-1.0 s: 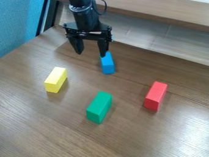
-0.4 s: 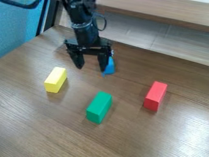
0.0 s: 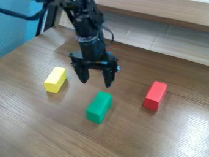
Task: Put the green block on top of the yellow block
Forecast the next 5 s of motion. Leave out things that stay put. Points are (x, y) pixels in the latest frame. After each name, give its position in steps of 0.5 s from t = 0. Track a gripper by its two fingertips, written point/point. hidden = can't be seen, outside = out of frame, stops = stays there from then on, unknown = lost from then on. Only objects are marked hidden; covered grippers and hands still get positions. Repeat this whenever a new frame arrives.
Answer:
green block: (99, 108) (98, 107) (97, 107) (94, 103) (82, 86) (66, 74) (45, 64) (50, 67) (52, 70) stops
black robot gripper: (84, 83)/(108, 87) (84, 94)/(106, 99) (85, 105)/(105, 110) (83, 111)/(101, 116) (72, 94)/(91, 97) (56, 82)/(75, 84) (37, 73)/(55, 74) (41, 77)/(59, 77) (43, 79)/(61, 80) (41, 78)/(65, 77) (40, 71)/(65, 70)

